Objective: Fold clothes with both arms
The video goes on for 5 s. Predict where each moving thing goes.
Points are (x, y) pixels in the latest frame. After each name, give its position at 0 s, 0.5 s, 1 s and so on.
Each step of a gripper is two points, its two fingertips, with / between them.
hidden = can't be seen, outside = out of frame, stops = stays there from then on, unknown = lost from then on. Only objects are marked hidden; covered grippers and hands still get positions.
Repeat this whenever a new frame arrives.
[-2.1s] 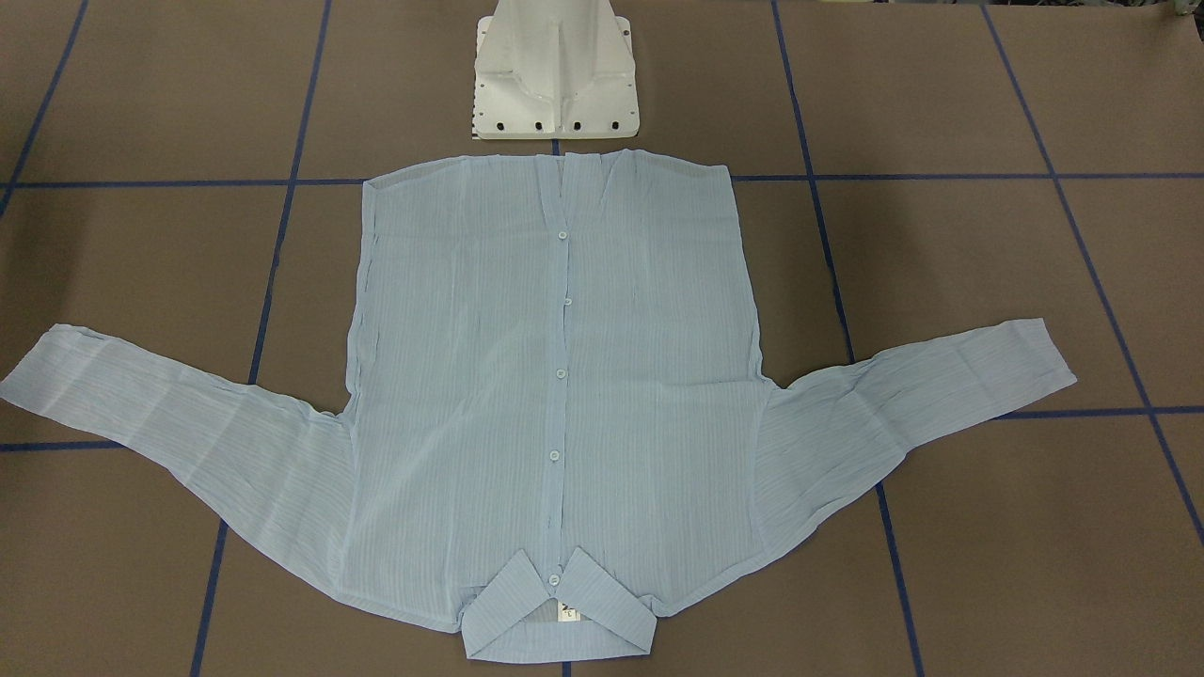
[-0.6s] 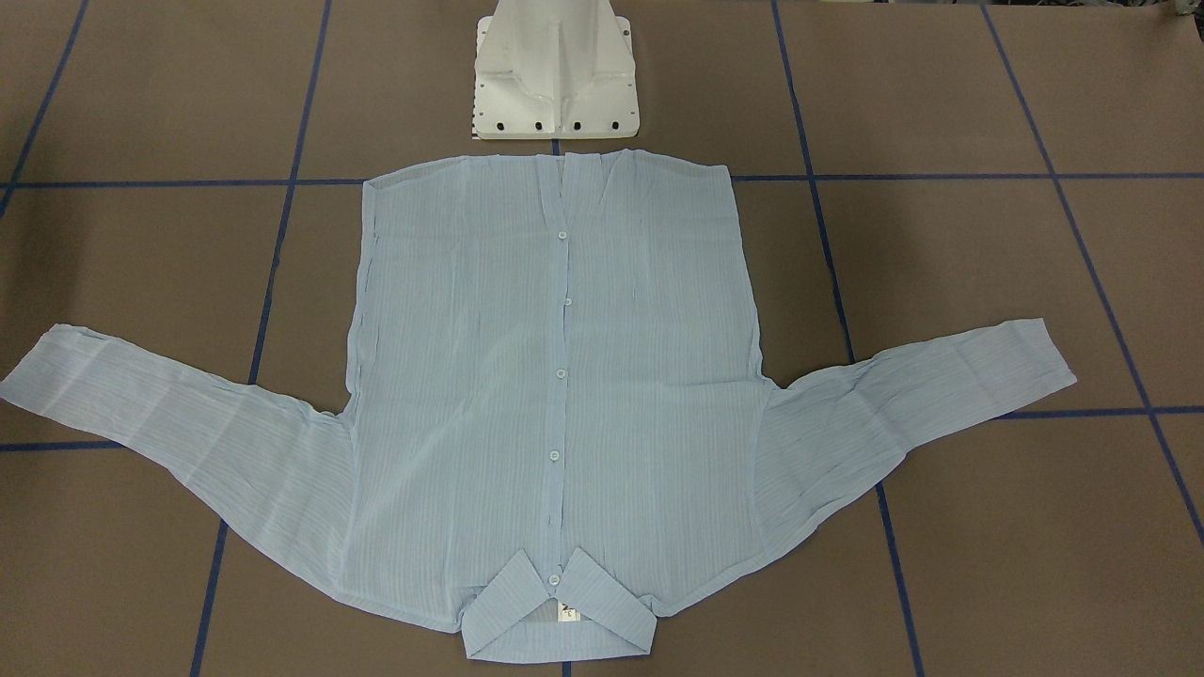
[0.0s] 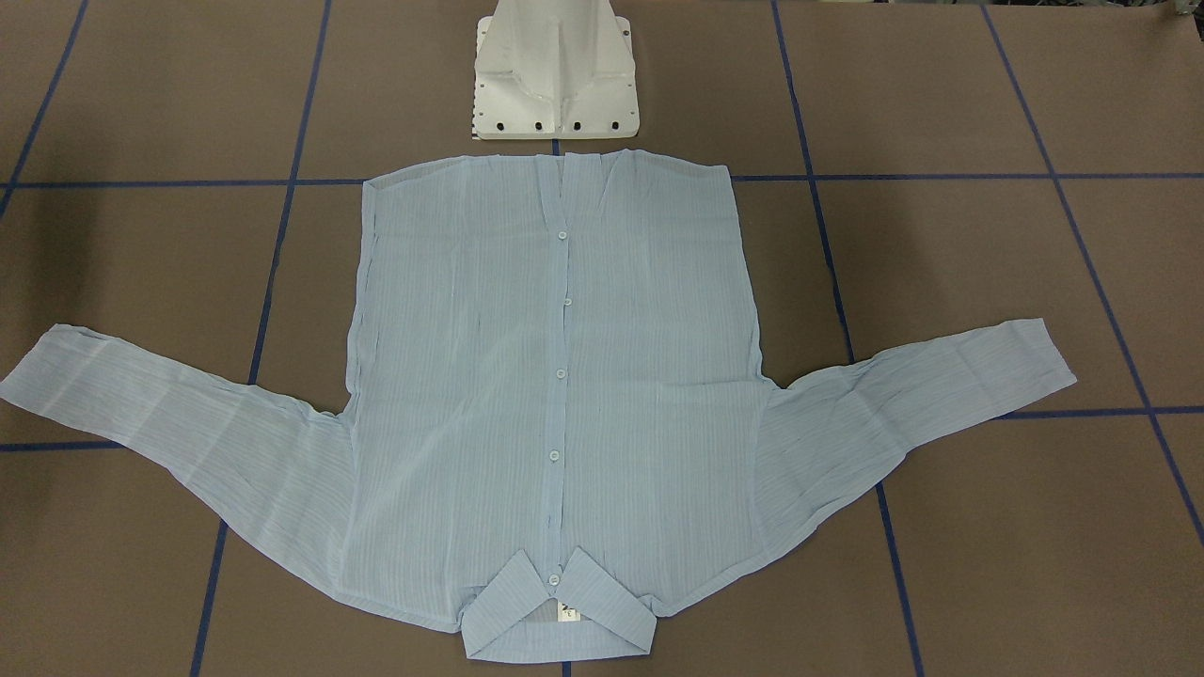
robot's right gripper: outside (2, 320)/outside (45, 329)/outside (66, 335)/outside (81, 345)/(16, 348) (84, 347)/(21, 350) (78, 340)/(21, 342) (75, 340)/(33, 342) (78, 338)/(40, 340) (75, 337)/(40, 339) (57, 337)/(54, 337)

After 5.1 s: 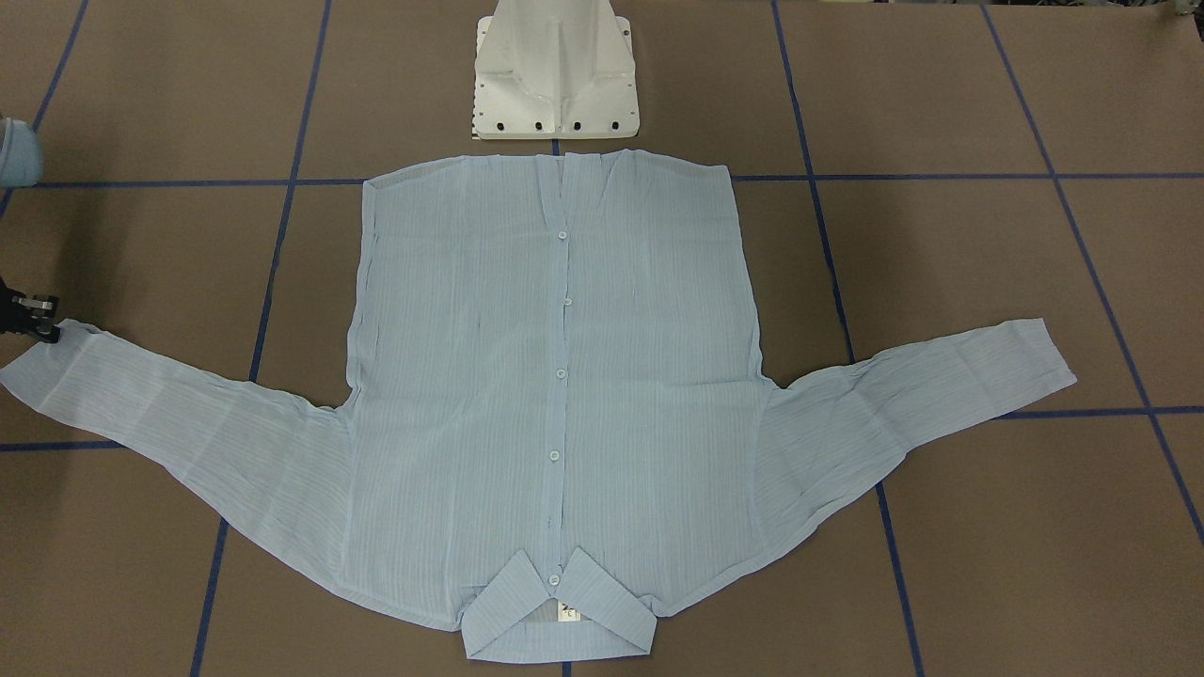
light blue button-up shirt: (547, 406) (550, 405) (552, 405) (579, 406) (597, 406) stops
robot's right gripper: (55, 337)/(54, 337) (53, 337)/(52, 337) (100, 326)/(99, 326) (279, 329)/(278, 329) (511, 345)/(510, 346) (610, 378)/(610, 378) (639, 394)/(638, 395) (656, 395)/(655, 395) (678, 384)/(677, 384) (686, 377)/(684, 379) (719, 353)/(674, 383)

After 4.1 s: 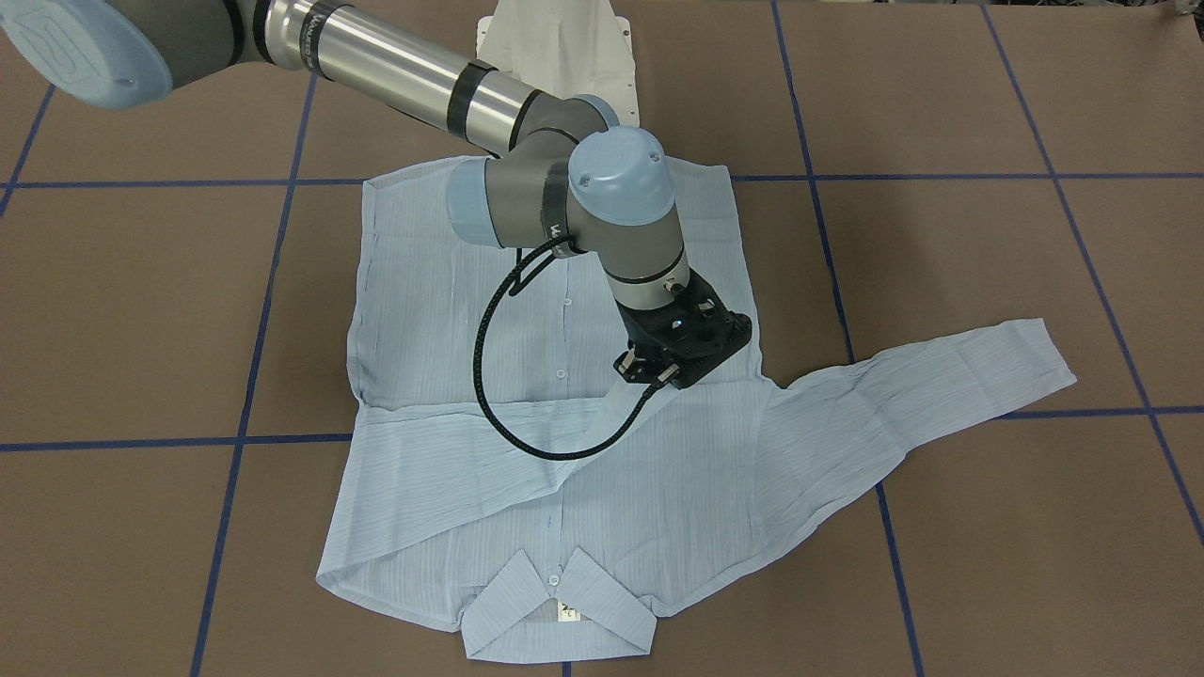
robot's right gripper: (680, 383)/(680, 383) (694, 371)/(683, 380) (724, 348)/(666, 384) (688, 364)/(619, 381) (650, 371)/(583, 378) (626, 378)/(567, 381) (610, 381)/(575, 381) (595, 383)/(574, 383) (593, 383)/(568, 383) (590, 383)/(569, 383) (582, 384)/(576, 384)

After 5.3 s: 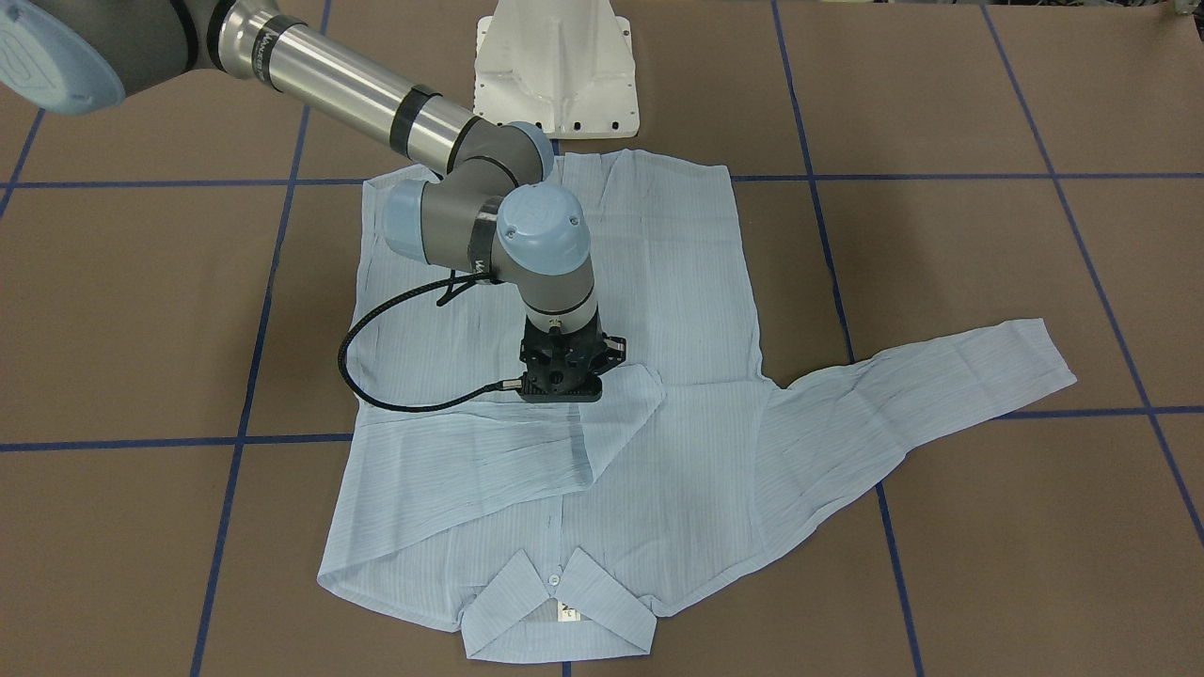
robot's left gripper: outside outside outside outside outside outside outside/(1189, 296) (1145, 300)/(1090, 307) (1083, 305)/(1040, 319) (1071, 315)/(1036, 327) (1055, 319)/(1028, 328)
robot's right gripper: (581, 383)/(581, 383) (606, 378)/(606, 378) (644, 391)/(644, 391) (685, 403)/(685, 403) (719, 408)/(696, 414) (748, 394)/(675, 412) (691, 385)/(611, 394) (538, 377)/(457, 385) (448, 367)/(364, 377) stops

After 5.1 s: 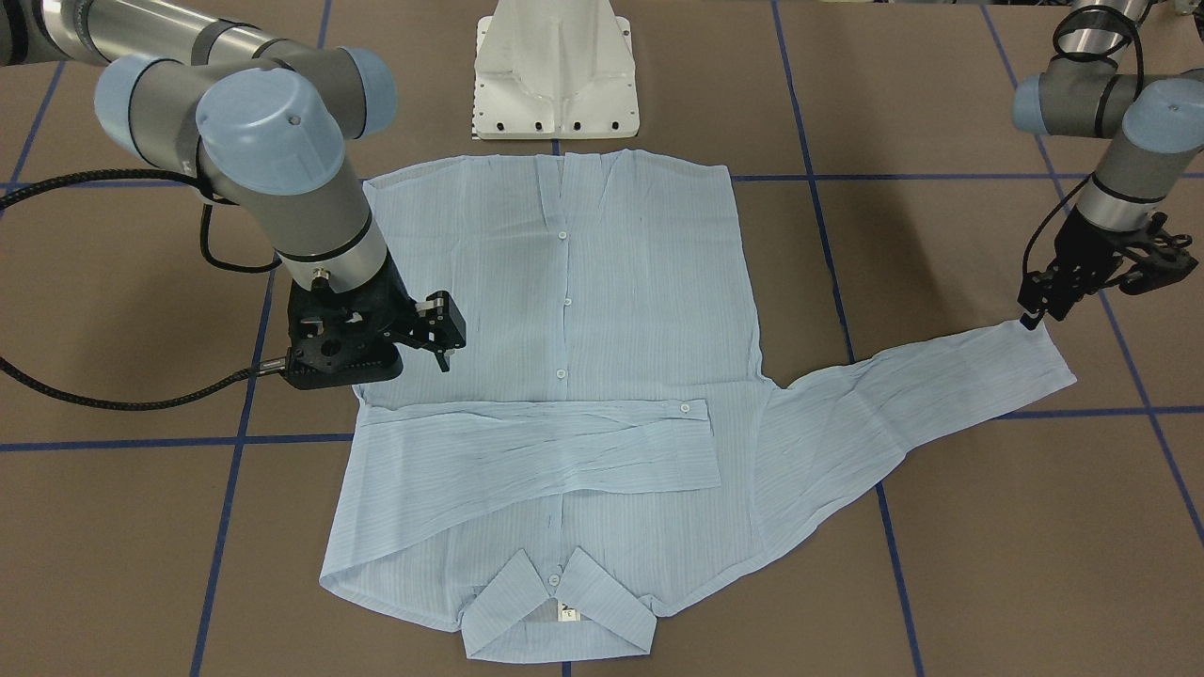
light blue button-up shirt: (606, 406) (606, 406) (606, 406) (606, 406) (606, 406) (606, 406) (606, 406) (604, 406) (602, 406) (596, 406) (574, 402)
robot's left gripper: (1053, 319)/(1026, 327) (1049, 320)/(1024, 328) (1053, 326)/(1028, 334) (1051, 327)/(1028, 334) (1047, 327)/(1027, 334) (1044, 327)/(1024, 333) (1044, 327)/(1024, 333) (1034, 330)/(1033, 330) (1015, 327)/(1014, 327) (965, 364)/(964, 364) (832, 361)/(831, 361)
robot's right gripper: (443, 366)/(360, 376) (444, 366)/(361, 376) (446, 365)/(363, 375) (446, 365)/(363, 375) (446, 365)/(363, 375) (445, 365)/(363, 375) (445, 365)/(363, 375) (445, 365)/(363, 375) (426, 356)/(344, 364) (349, 321)/(265, 328) (271, 303)/(185, 309)

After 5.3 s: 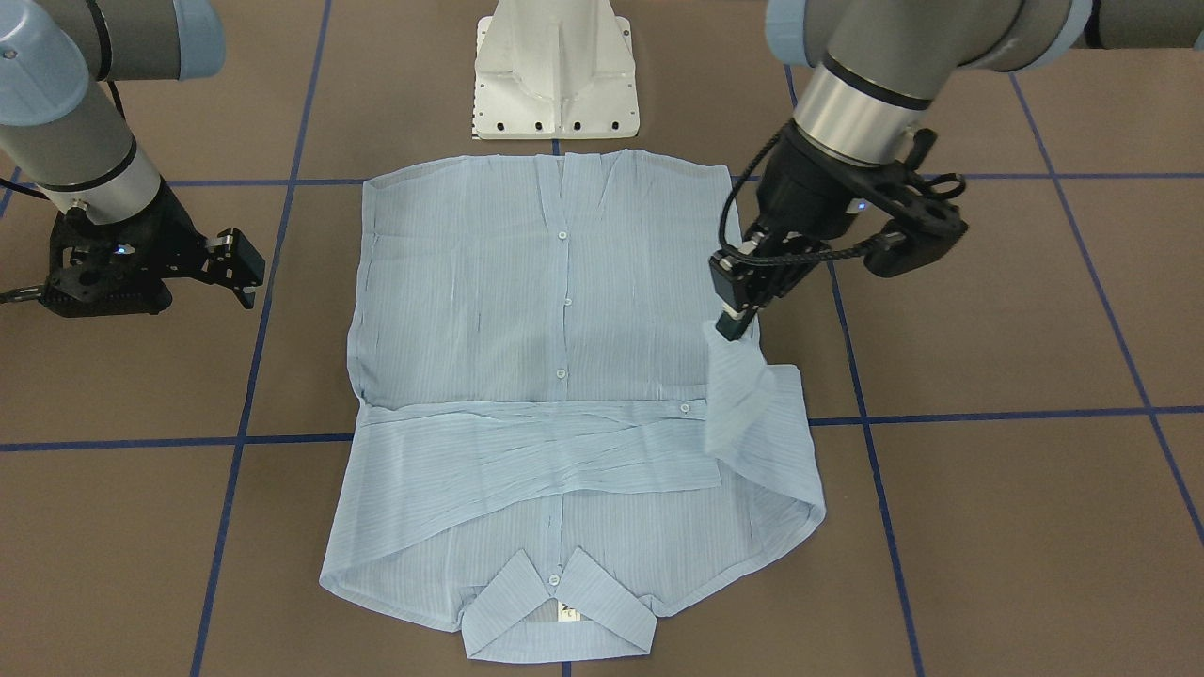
robot's left gripper: (729, 337)/(729, 337) (589, 339)/(589, 340) (537, 343)/(536, 343) (455, 345)/(454, 345) (451, 325)/(419, 332) (546, 299)/(483, 303) (669, 246)/(605, 242) (728, 228)/(665, 223) (733, 224)/(671, 219) stops
robot's right gripper: (250, 303)/(163, 308) (240, 304)/(153, 309) (241, 305)/(154, 310) (244, 307)/(157, 311) (248, 309)/(162, 314) (279, 298)/(197, 303) (338, 263)/(267, 269) (394, 205)/(331, 207) (399, 191)/(340, 192) (393, 193)/(344, 195) (389, 191)/(356, 192)

